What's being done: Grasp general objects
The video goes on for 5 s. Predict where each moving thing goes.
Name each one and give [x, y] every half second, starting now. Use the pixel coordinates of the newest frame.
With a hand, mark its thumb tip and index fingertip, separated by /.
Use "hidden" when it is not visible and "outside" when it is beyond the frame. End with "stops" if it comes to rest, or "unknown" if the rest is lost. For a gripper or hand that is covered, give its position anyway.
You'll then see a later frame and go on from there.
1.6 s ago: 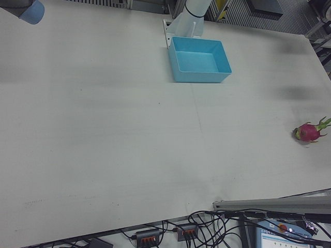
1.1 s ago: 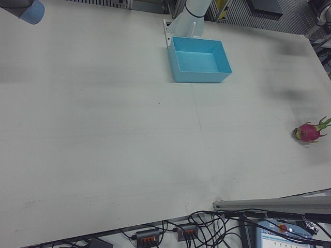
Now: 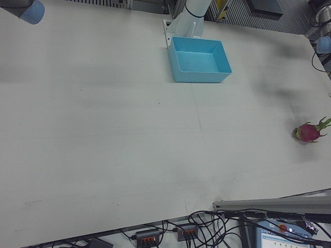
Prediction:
white five-fingered robot hand: [329, 95]/[330, 132] [328, 97]/[330, 134] [327, 99]/[330, 137] [320, 99]/[330, 136] [313, 101]/[330, 138] [307, 104]/[330, 141] [307, 109]/[330, 146] [305, 111]/[329, 147] [301, 112]/[326, 148] [298, 113]/[324, 148] [298, 115]/[322, 150]

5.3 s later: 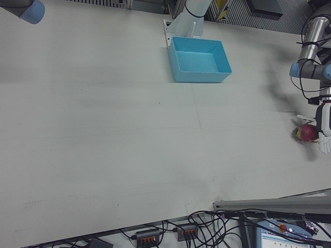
pink dragon fruit: [309, 132] [309, 132] [309, 132] [309, 132] [308, 132] [308, 132] [310, 131] [313, 129] [317, 126] [327, 115] hidden
white five-fingered robot hand: [297, 116]/[321, 151] [298, 116]/[321, 152] [298, 117]/[321, 153] [298, 117]/[320, 153] [298, 118]/[315, 152] [298, 119]/[310, 151] [300, 118]/[310, 148] [303, 117]/[312, 144] [307, 115]/[314, 140] [320, 105]/[326, 131] outside

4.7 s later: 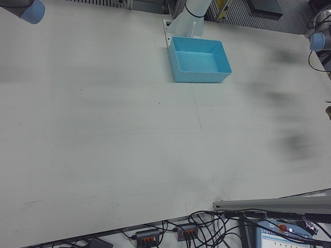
pink dragon fruit: [330, 111] hidden hidden [330, 83] [321, 65] [310, 47] [284, 36] [259, 25] [246, 24] [233, 22] [220, 21]
white five-fingered robot hand: [325, 101]/[330, 127] outside outside outside outside [312, 29]/[300, 41] [286, 19]/[272, 30] [260, 9]/[243, 18] [246, 8]/[229, 17] [233, 7]/[216, 16] [219, 7]/[203, 16]

